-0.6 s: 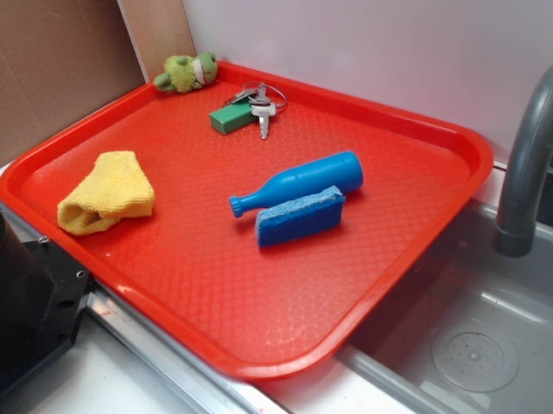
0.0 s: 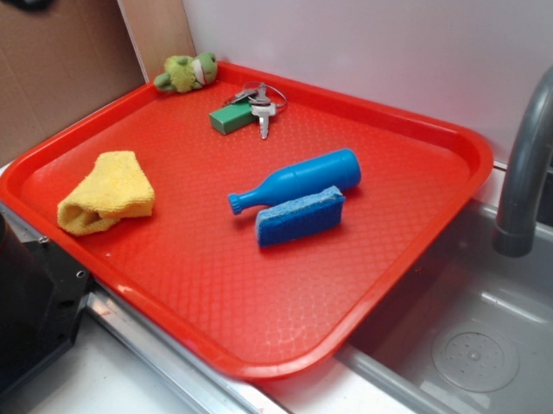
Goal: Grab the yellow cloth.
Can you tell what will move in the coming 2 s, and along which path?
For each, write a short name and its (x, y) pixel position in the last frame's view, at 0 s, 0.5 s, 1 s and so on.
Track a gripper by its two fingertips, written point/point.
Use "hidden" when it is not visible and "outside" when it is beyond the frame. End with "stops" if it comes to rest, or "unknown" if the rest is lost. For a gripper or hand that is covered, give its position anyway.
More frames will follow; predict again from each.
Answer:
yellow cloth: (107, 195) (107, 195) (107, 195) (89, 193) (78, 192)
black robot gripper: outside (137, 151)/(111, 132) (143, 213)/(112, 186) (122, 207)/(99, 186) (110, 204)/(91, 186)

